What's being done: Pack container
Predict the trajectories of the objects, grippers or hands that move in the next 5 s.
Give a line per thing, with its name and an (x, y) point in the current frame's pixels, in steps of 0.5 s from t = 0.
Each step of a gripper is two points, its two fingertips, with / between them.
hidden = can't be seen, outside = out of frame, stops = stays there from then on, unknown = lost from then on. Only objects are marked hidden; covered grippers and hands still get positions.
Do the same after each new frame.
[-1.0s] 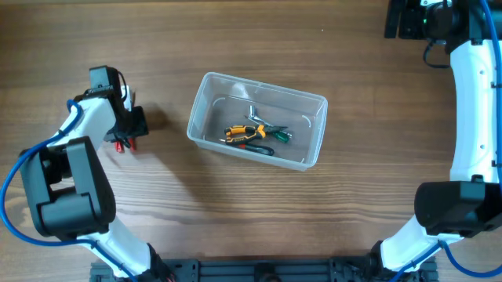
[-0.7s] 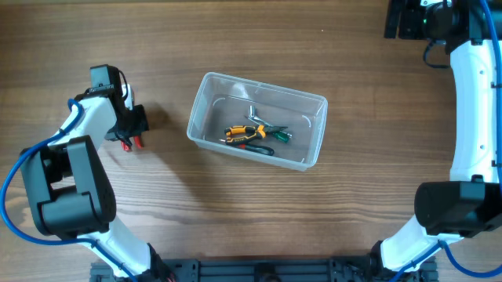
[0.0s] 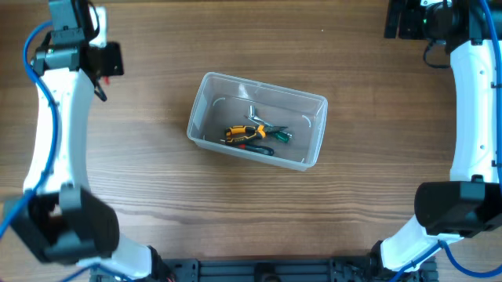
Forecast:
red-handled pliers: (101, 52) (227, 69) (268, 119) (262, 124) stops
robot's left gripper: (106, 59)/(107, 59) (241, 85)/(242, 85) (255, 128)/(255, 129) (254, 123)/(256, 138) (215, 31)/(250, 61) (150, 13)/(200, 30) (17, 59)/(101, 67) (96, 152)/(142, 144) (120, 157)/(158, 149) (125, 160)/(161, 151) (125, 160)/(161, 151)

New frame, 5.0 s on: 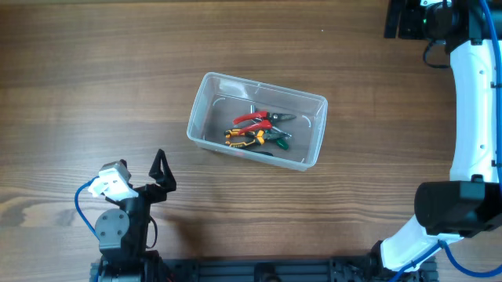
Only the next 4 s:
robot's right gripper: (389, 18)/(436, 19) (434, 18)/outside (388, 122)/(440, 122) (357, 144)/(399, 141) (347, 151)/(389, 145) stops

